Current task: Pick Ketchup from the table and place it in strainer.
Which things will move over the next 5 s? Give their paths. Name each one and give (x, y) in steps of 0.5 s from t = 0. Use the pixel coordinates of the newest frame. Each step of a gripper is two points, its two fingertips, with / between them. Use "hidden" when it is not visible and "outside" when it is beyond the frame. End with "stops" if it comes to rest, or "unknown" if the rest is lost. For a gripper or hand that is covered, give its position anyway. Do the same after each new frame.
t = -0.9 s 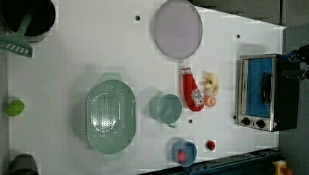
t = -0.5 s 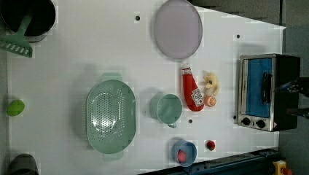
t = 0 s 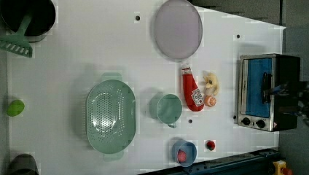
red ketchup bottle: (192, 90) (192, 90) (192, 90) (192, 90) (192, 90) (193, 86) (209, 85) (237, 76) (204, 86) (155, 102) (131, 111)
black robot gripper: (265, 92)/(280, 109) (233, 101)/(252, 105) (213, 100)/(231, 102) (197, 97)/(214, 98) (188, 98)/(202, 100) (187, 95)/(198, 96) (204, 95)/(214, 97) (231, 88)/(243, 90) (197, 100)/(209, 102) (147, 117)/(159, 120) (125, 122)/(138, 124)

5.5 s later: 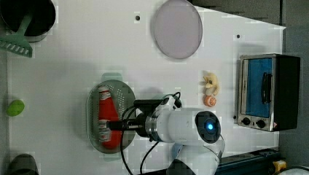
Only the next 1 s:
black robot gripper: (107, 125)/(120, 126) (154, 86)/(171, 91) (230, 59)/(245, 75)

